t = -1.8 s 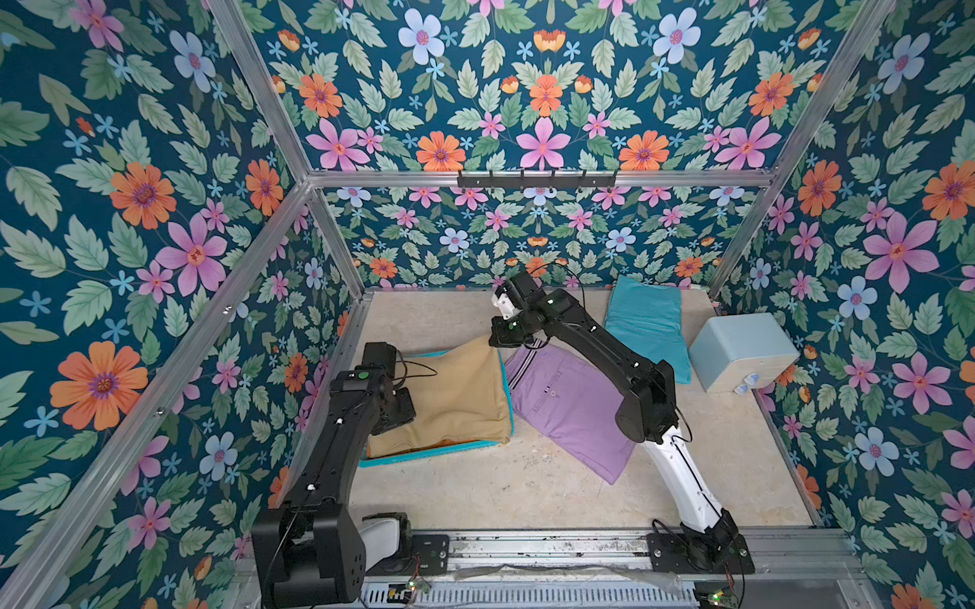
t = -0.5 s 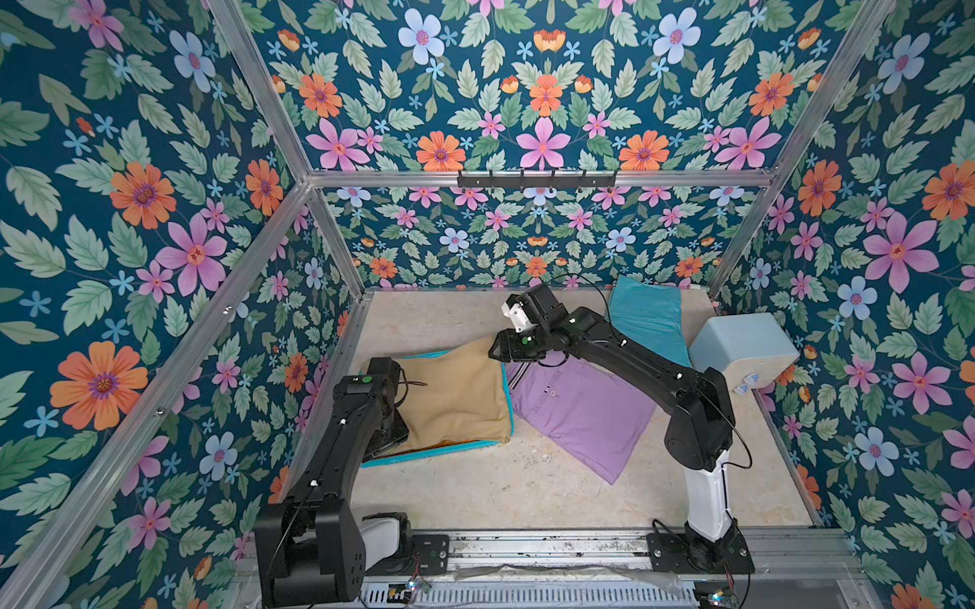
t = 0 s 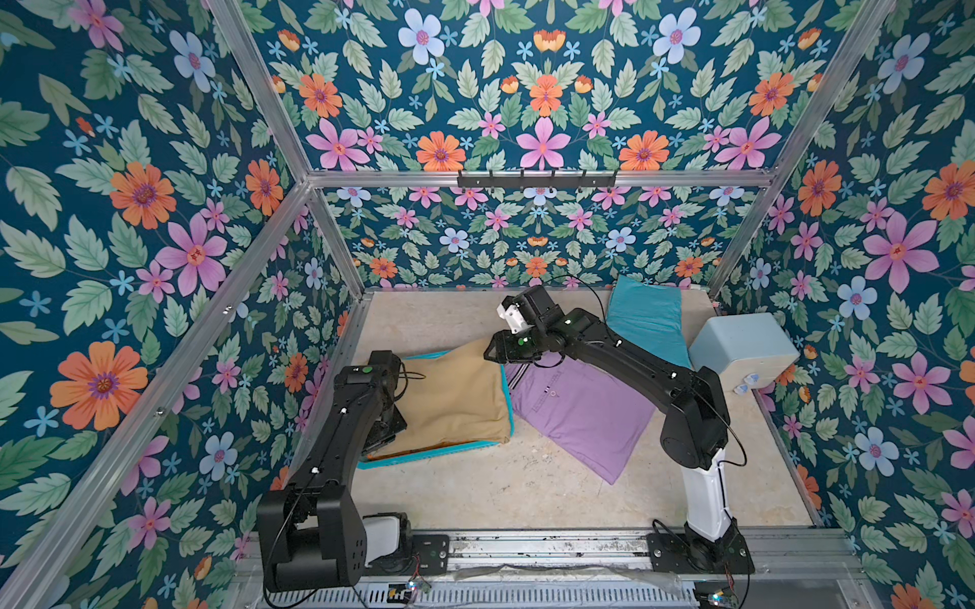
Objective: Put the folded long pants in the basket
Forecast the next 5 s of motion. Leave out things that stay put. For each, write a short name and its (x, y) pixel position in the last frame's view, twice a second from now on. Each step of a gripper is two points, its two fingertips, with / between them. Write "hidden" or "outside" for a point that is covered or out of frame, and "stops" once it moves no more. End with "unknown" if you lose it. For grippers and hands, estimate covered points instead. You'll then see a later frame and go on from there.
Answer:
purple folded pants: (580, 407) (580, 407) (580, 407) (580, 407) (580, 407) (582, 407) (598, 414) (608, 420) (608, 420) (606, 414) (603, 390)
left gripper: (369, 452)/(364, 446) (372, 451)/(366, 443) (430, 415)/(425, 403) (488, 379)/(485, 363) (540, 364)/(539, 346) (558, 368)/(559, 350) (560, 371)/(564, 354) (559, 380)/(567, 365) (556, 385)/(562, 373) (554, 375)/(559, 368) (553, 349)/(558, 343)
right gripper: (483, 355)/(489, 361) (480, 358)/(487, 364) (538, 380)/(549, 390) (596, 402)/(611, 415) (629, 421)/(646, 435) (630, 424)/(643, 436) (649, 421)/(658, 432) (659, 423)/(667, 432) (657, 425)/(664, 432) (657, 423)/(663, 429) (657, 400)/(663, 407)

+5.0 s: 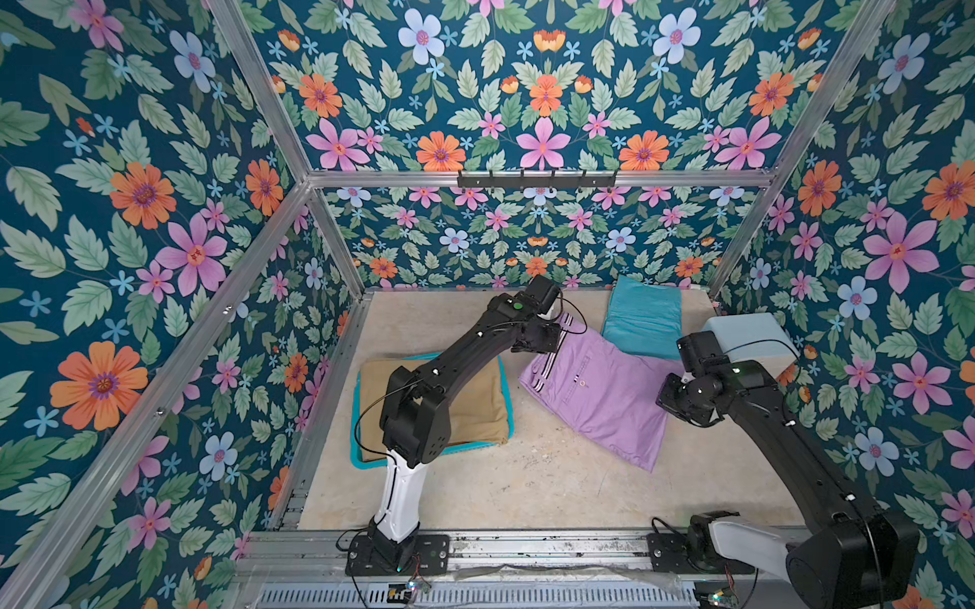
purple folded pants: (603, 390) (526, 378) (469, 378) (440, 394) (436, 397) (431, 399) stops
turquoise folded pants: (644, 329) (644, 329) (644, 329) (644, 329) (644, 329) (644, 329) (644, 329) (644, 330) (628, 360) (630, 388) (642, 405)
left gripper: (553, 349)/(558, 343) (460, 362)/(465, 358) (396, 377)/(402, 374) (376, 396)/(382, 393) (372, 391)/(379, 388) (368, 386)/(375, 383) (407, 371)/(410, 361) (479, 366)/(477, 347) (507, 369)/(505, 351) (530, 371)/(529, 352) (551, 371)/(550, 353)
right gripper: (657, 400)/(663, 407) (589, 369)/(595, 375) (535, 354)/(541, 360) (503, 364)/(509, 370) (500, 366)/(507, 372) (497, 369)/(505, 373) (533, 359)/(548, 365) (604, 339)/(621, 349) (608, 374)/(619, 382) (611, 381)/(620, 387) (620, 373)/(629, 379)

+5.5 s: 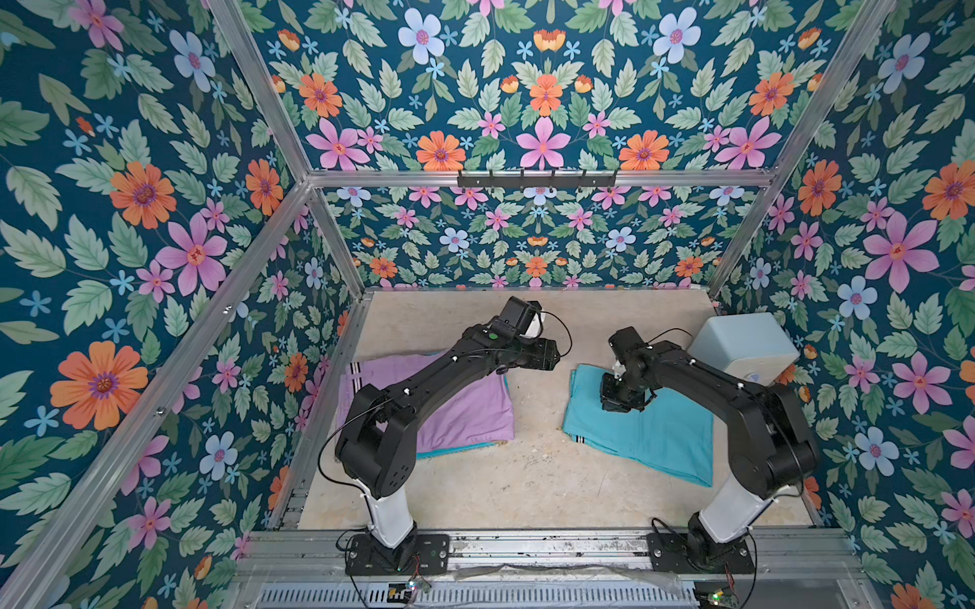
turquoise folded pants: (641, 423) (641, 425) (641, 425) (632, 424) (605, 410) (596, 405) (596, 405) (603, 396) (545, 360) (456, 377) (436, 393)
left gripper: (558, 365)/(558, 349) (576, 385)/(580, 370) (579, 405)/(585, 393) (566, 400)/(572, 394) (543, 388)/(549, 384) (536, 384)/(542, 381) (536, 384)/(542, 381) (548, 370)/(554, 367) (479, 350)/(485, 347) (399, 374)/(405, 371) (381, 392)/(387, 389)
right gripper: (603, 403)/(612, 410) (629, 403)/(640, 413) (629, 405)/(640, 413) (633, 405)/(643, 414) (653, 403)/(670, 419) (651, 404)/(671, 424) (649, 408)/(658, 419) (657, 393)/(663, 400) (605, 351)/(611, 356) (510, 354)/(516, 359) (495, 375)/(501, 381)

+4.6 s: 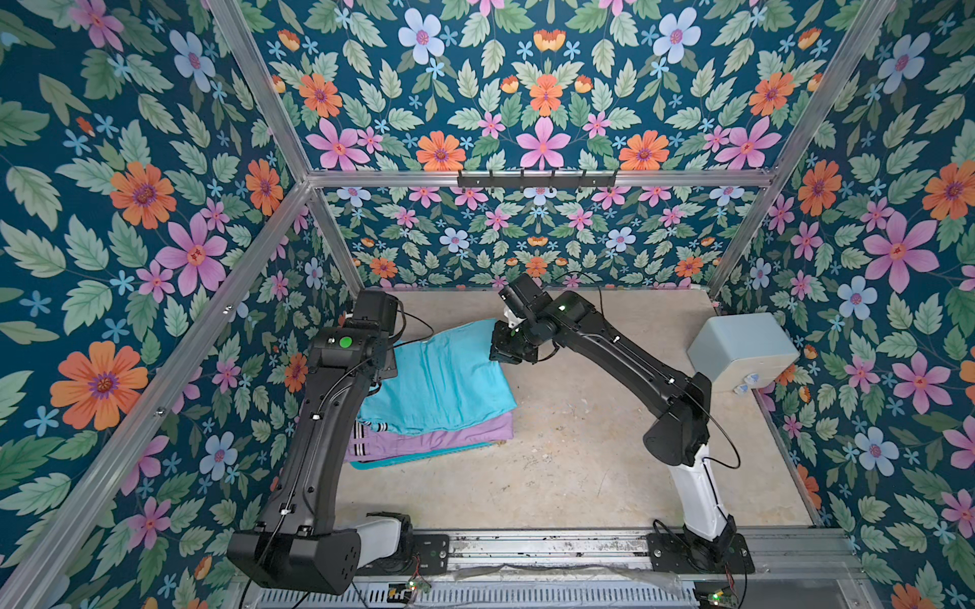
purple folded pants: (427, 400) (428, 400) (441, 399) (501, 401) (527, 402) stops
turquoise folded pants: (437, 381) (436, 396) (447, 397) (506, 397) (534, 396) stops
teal basket: (433, 408) (433, 408) (444, 408) (501, 407) (527, 407) stops
left gripper: (382, 379)/(388, 376) (381, 395)/(387, 392) (389, 403)/(395, 400) (431, 405)/(438, 400) (456, 387)/(462, 382) (461, 384)/(468, 377) (487, 361)/(494, 351) (501, 367)/(510, 358) (477, 361)/(486, 350) (472, 359)/(481, 346) (481, 414)/(489, 399)
right gripper: (491, 355)/(497, 361) (496, 380)/(502, 386) (509, 386)/(516, 392) (568, 390)/(575, 396) (598, 386)/(604, 392) (594, 388)/(602, 395) (573, 363)/(583, 373) (565, 356)/(574, 367) (590, 352)/(599, 362) (564, 364)/(576, 376) (571, 406)/(579, 422)

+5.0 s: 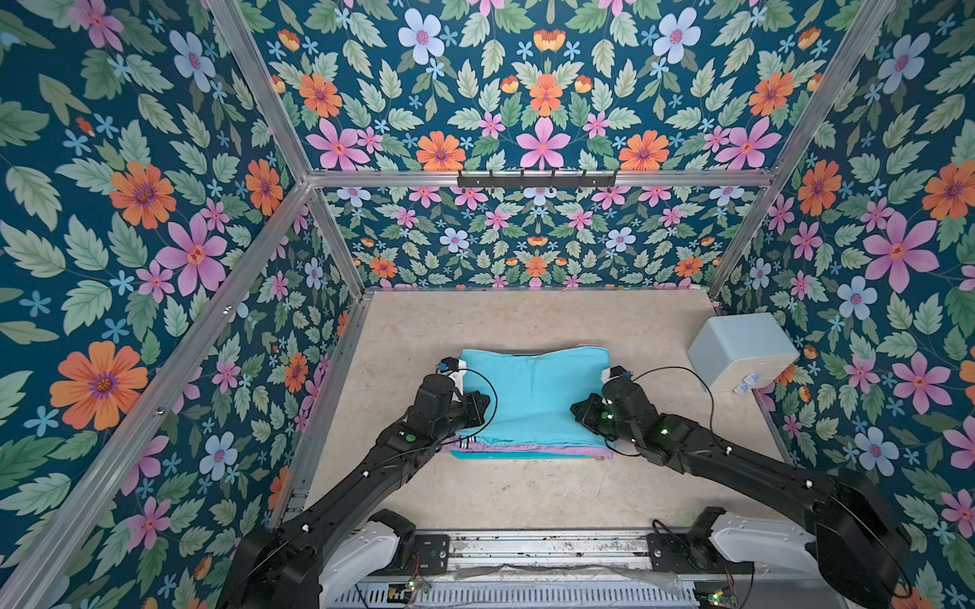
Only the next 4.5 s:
left gripper: (481, 414)/(489, 399) (465, 410)/(468, 390) (477, 441)/(485, 423) (463, 426)/(463, 406) (497, 367)/(501, 356) (480, 364)/(487, 350) (456, 352)/(454, 332) (386, 391)/(432, 378) (372, 392)/(428, 382) (372, 386)/(427, 376)
right gripper: (571, 407)/(579, 422) (612, 405)/(623, 423) (574, 428)/(583, 443) (610, 412)/(619, 428) (576, 358)/(583, 368) (580, 355)/(591, 365) (611, 336)/(625, 353) (649, 381)/(692, 393) (667, 381)/(720, 399) (669, 375)/(723, 396)

